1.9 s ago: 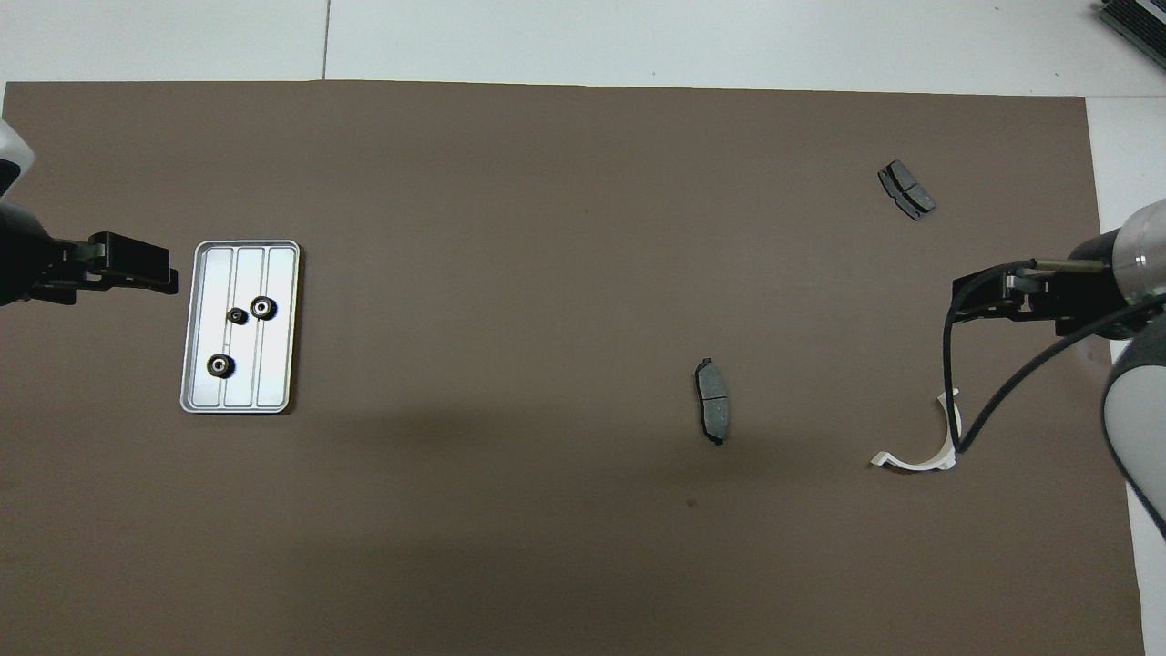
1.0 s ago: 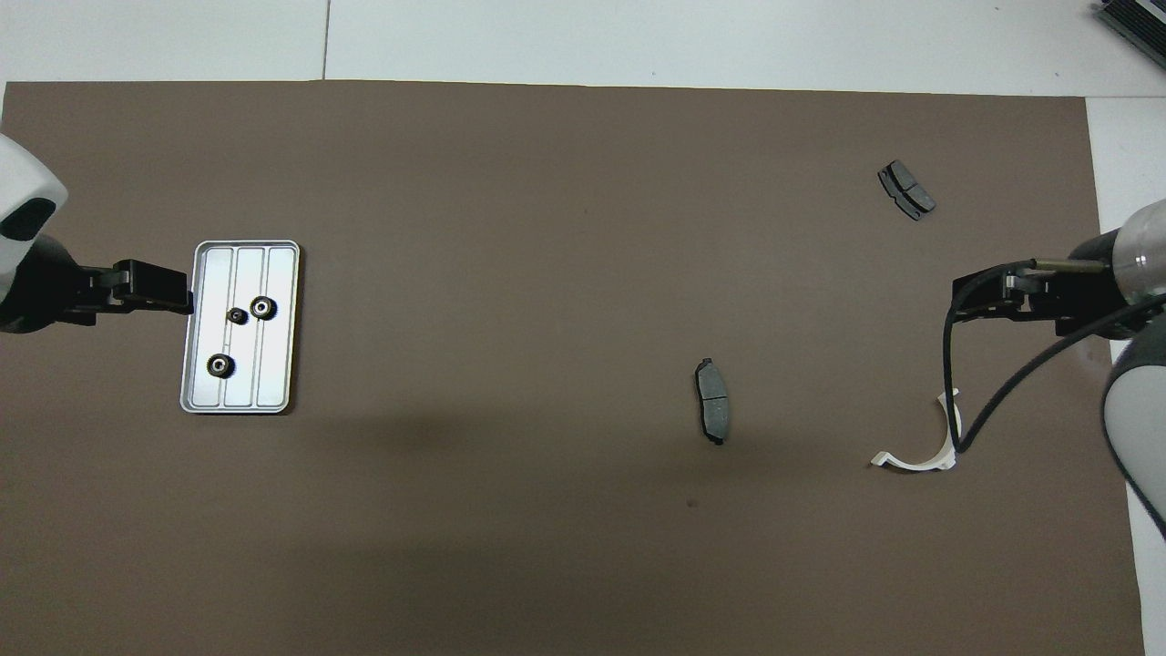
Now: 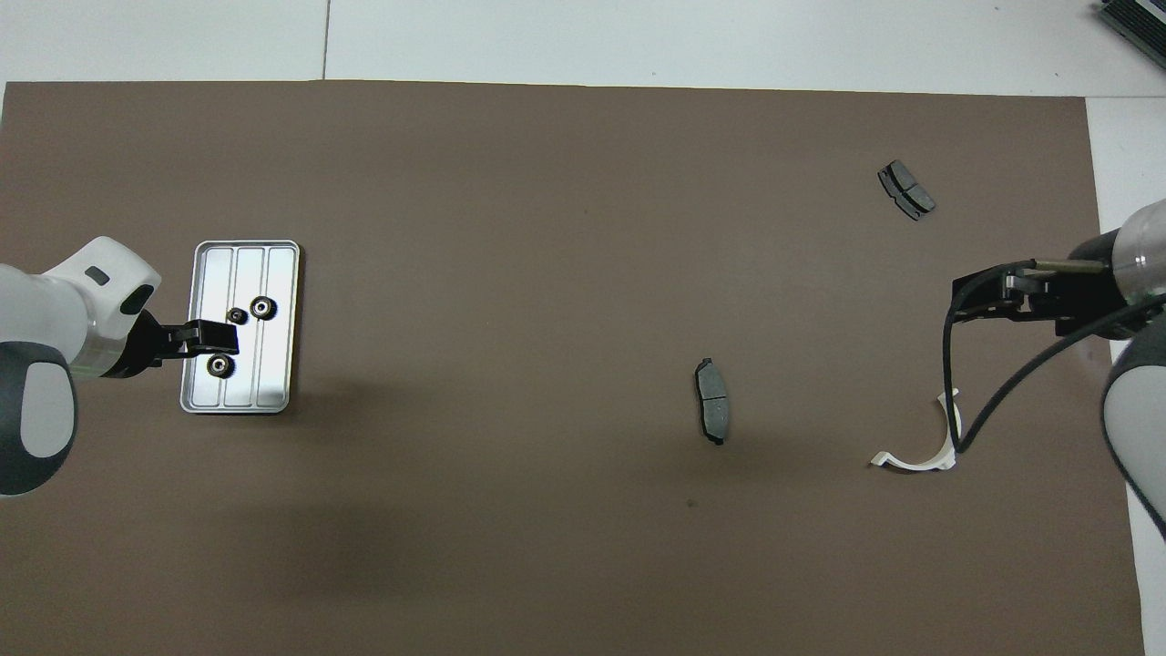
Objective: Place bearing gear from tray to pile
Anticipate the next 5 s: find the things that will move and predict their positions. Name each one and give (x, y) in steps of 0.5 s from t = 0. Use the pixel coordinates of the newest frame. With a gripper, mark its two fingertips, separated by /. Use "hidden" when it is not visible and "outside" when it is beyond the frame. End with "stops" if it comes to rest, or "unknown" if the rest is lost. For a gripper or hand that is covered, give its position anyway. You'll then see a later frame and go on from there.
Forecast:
black bearing gear: (220, 366) (220, 366) (220, 366) (220, 366) (220, 347) (334, 326) hidden (516, 386) stops
robot's left gripper: (234, 343)/(165, 354) (244, 357)/(191, 364) (241, 371)/(195, 377) (242, 369)/(207, 373) (235, 359)/(212, 362) (342, 314)/(319, 319) (501, 364)/(479, 372) (542, 371)/(491, 388) (420, 308)/(371, 325) (286, 299)/(234, 304) (251, 309)/(213, 309)

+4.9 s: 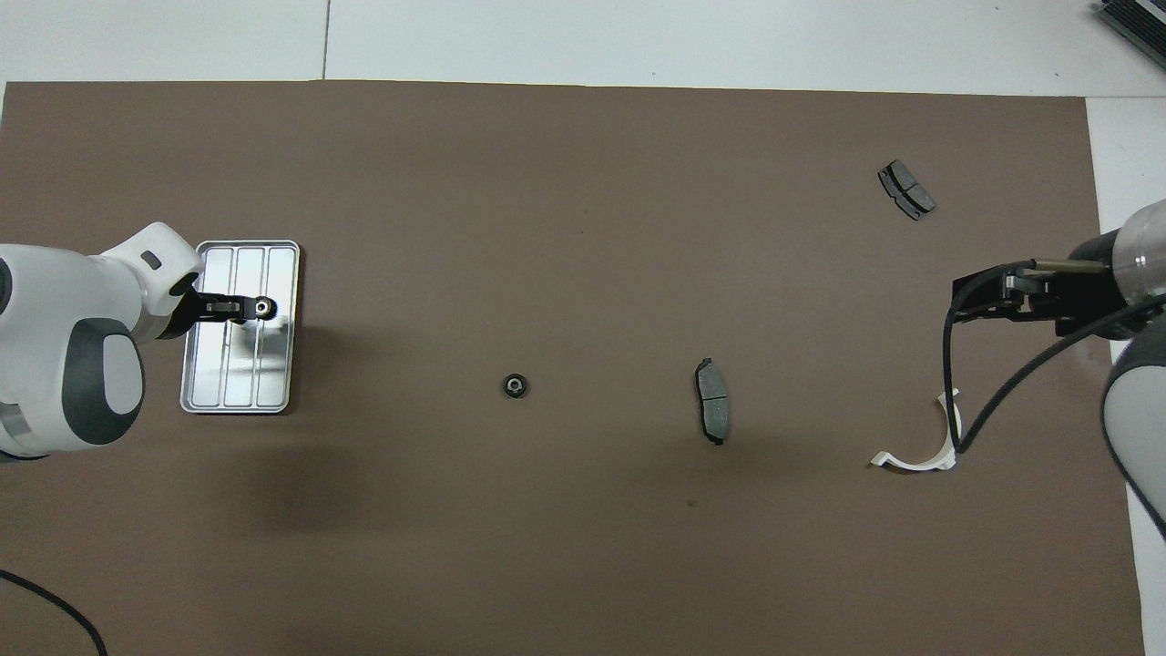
small black bearing gear: (237, 315) (237, 315) (237, 315) (237, 315) (237, 315) (237, 314) (253, 295) (345, 287) (490, 316) hidden hidden
robot's left gripper: (248, 307)/(209, 307) (253, 323)/(219, 322) (248, 319)/(219, 318) (245, 311)/(216, 310) (243, 308)/(219, 306) (239, 307)/(224, 305) (235, 285)/(219, 284) (347, 283)/(331, 286) (486, 321)/(470, 327) (573, 376)/(557, 380) (588, 373)/(548, 385)
robot's right gripper: (1058, 323)/(960, 311) (1058, 323)/(959, 311) (1058, 323)/(959, 311) (1058, 323)/(959, 311) (1058, 323)/(959, 311) (1058, 323)/(959, 311) (1058, 323)/(959, 311) (1058, 323)/(959, 311) (1048, 311)/(950, 300) (922, 313)/(828, 303) (811, 309)/(727, 298)

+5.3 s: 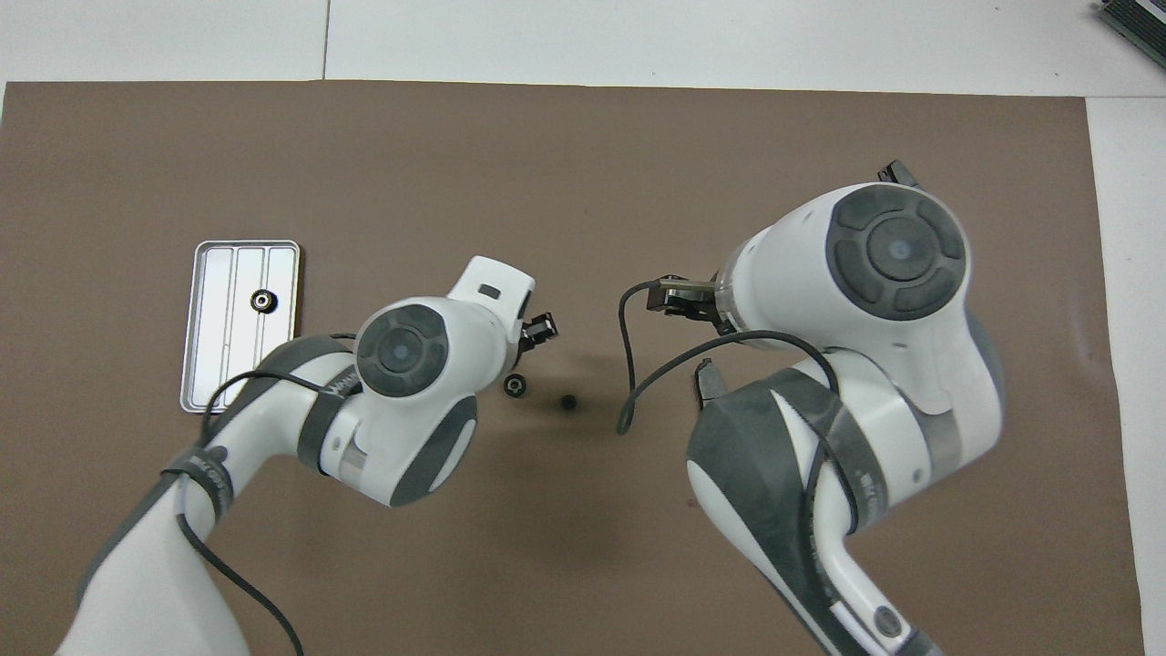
black bearing gear: (264, 301) (264, 301) (264, 301) (264, 301) (264, 301) (268, 297) (286, 280) (374, 276) (490, 307) (552, 352) hidden
robot's left gripper: (538, 332)/(494, 350) (335, 268)/(291, 282) (247, 269)/(204, 280) (265, 277)/(226, 286) (270, 289)/(240, 295) (271, 295)/(248, 300) (287, 278)/(264, 284) (395, 272)/(373, 281) (484, 302)/(461, 312) (564, 368)/(541, 376) (601, 384)/(560, 395)
robot's right gripper: (753, 318)/(672, 305) (636, 359)/(564, 346) (595, 383)/(530, 375) (593, 397)/(540, 391) (575, 402)/(559, 401) (647, 338)/(630, 336) (802, 277)/(785, 275) (914, 266)/(896, 265) (957, 268)/(939, 268) (964, 273)/(946, 273) (935, 276)/(919, 277)

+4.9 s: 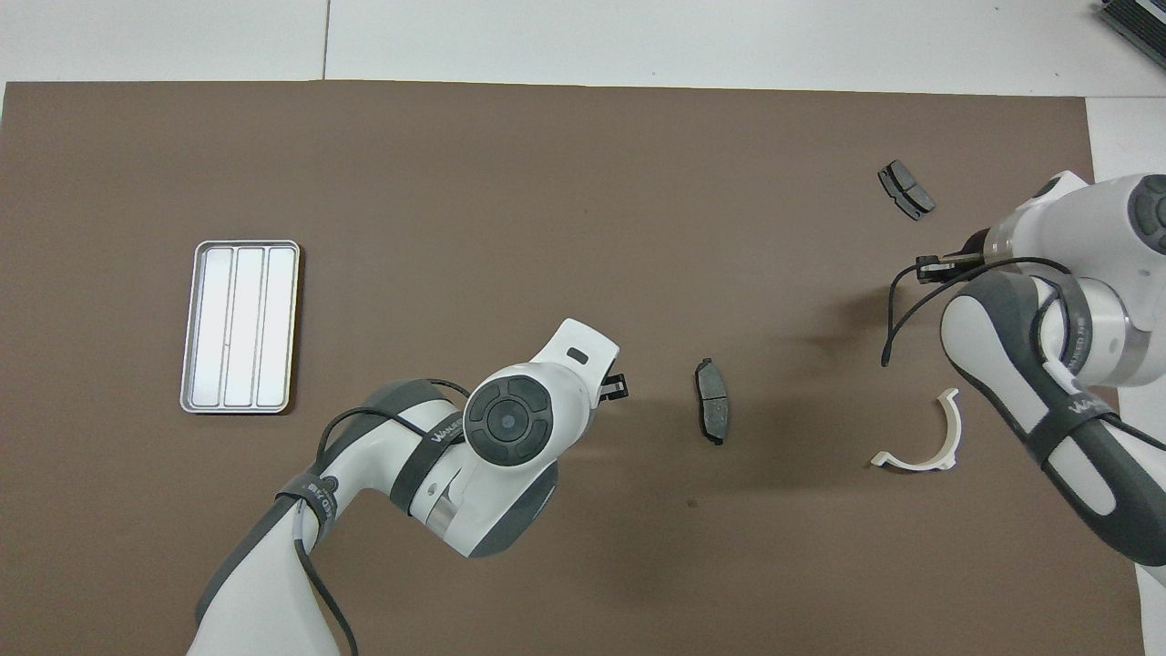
robot's left gripper: (597, 386)/(564, 394) (524, 303)/(461, 330) (307, 266)/(230, 283) (213, 268)/(119, 278) (213, 267)/(119, 277) (225, 272)/(134, 282) stops
robot's right gripper: (944, 274)/(927, 275) (945, 276)/(909, 277) (891, 254)/(823, 256) (732, 300)/(664, 292) (650, 353)/(584, 346) (616, 376)/(558, 372) (594, 392)/(546, 388) (586, 388)/(563, 386) (681, 312)/(658, 308) (794, 307)/(770, 305) (878, 343)/(854, 343)

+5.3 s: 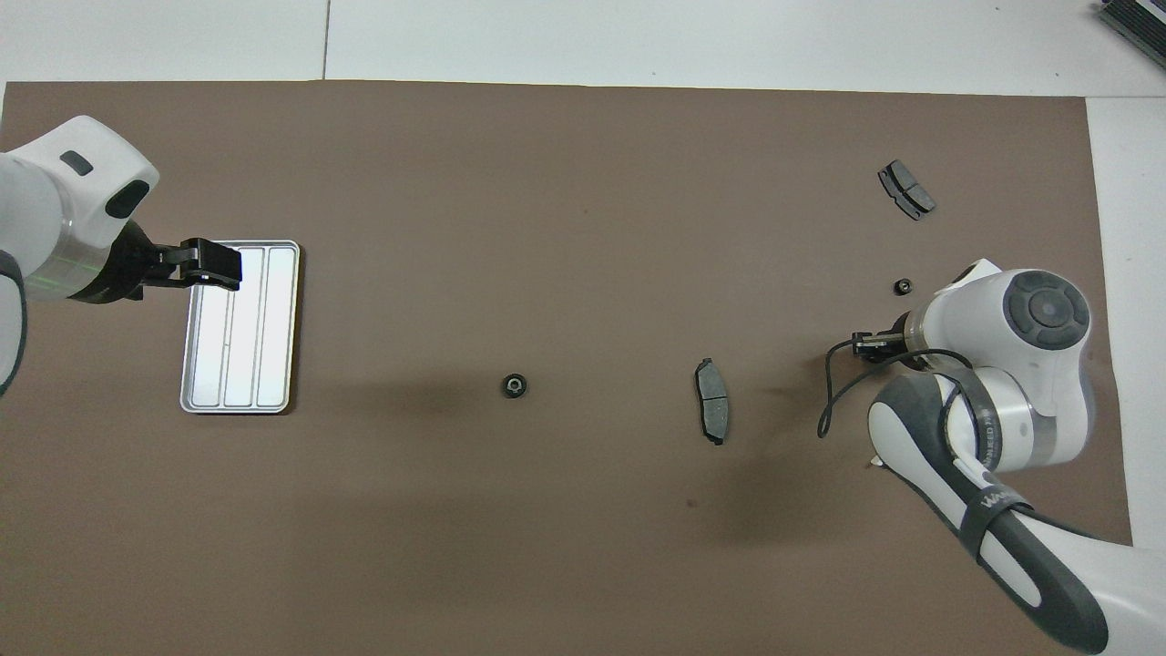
robot's right gripper: (897, 348)/(864, 349) (850, 325)/(784, 325) (705, 332)/(639, 328) (603, 371)/(537, 365) (567, 381)/(503, 377) (550, 391)/(499, 389) (536, 384)/(496, 383) (535, 383)/(499, 381) (530, 381)/(507, 380) (599, 314)/(575, 310) (763, 277)/(738, 275)

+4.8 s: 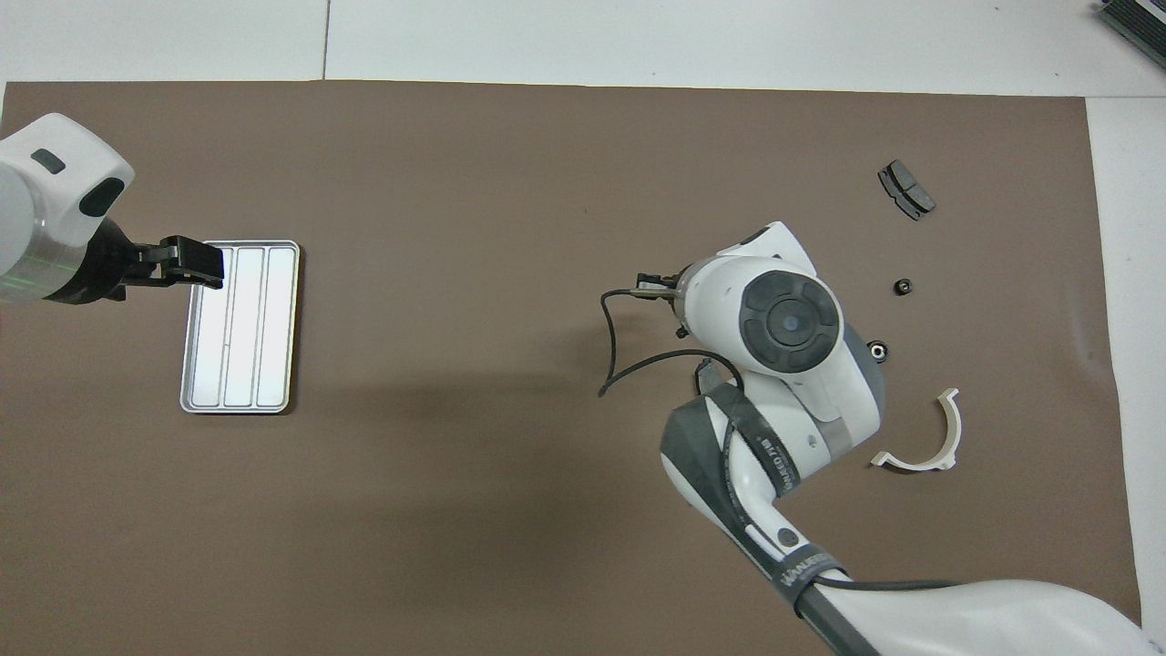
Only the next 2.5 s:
robot's right gripper: (695, 288)/(670, 285) (817, 266)/(793, 265) (836, 261)/(813, 259) (853, 249)/(792, 243) (944, 242)/(864, 232) (1043, 245)/(945, 236)

